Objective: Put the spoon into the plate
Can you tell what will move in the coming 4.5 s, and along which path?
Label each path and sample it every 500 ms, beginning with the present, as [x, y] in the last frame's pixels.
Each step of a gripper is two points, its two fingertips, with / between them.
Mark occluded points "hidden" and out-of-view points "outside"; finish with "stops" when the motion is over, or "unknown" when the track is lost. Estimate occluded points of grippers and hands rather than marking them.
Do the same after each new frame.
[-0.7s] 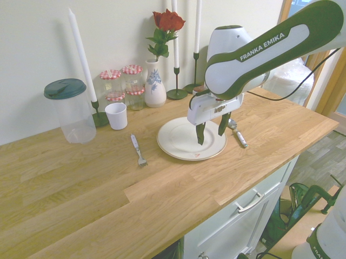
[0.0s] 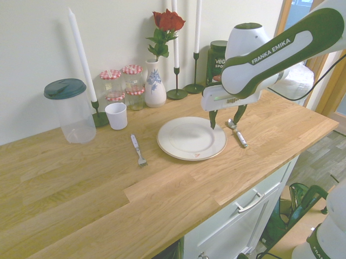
spoon with white handle: [237, 133] [237, 133] [237, 133] [237, 133] [237, 133] [236, 134] [234, 130] [229, 118] [205, 129] [187, 137]
gripper: [233, 122]/[214, 126] [248, 127]/[228, 131] [247, 132]/[228, 135] [247, 133]/[227, 135] [244, 135]/[228, 136] [240, 135]/[232, 136] [237, 135]/[236, 135] [233, 116]/[232, 116] [206, 128]/[206, 129] [188, 137]/[187, 137]

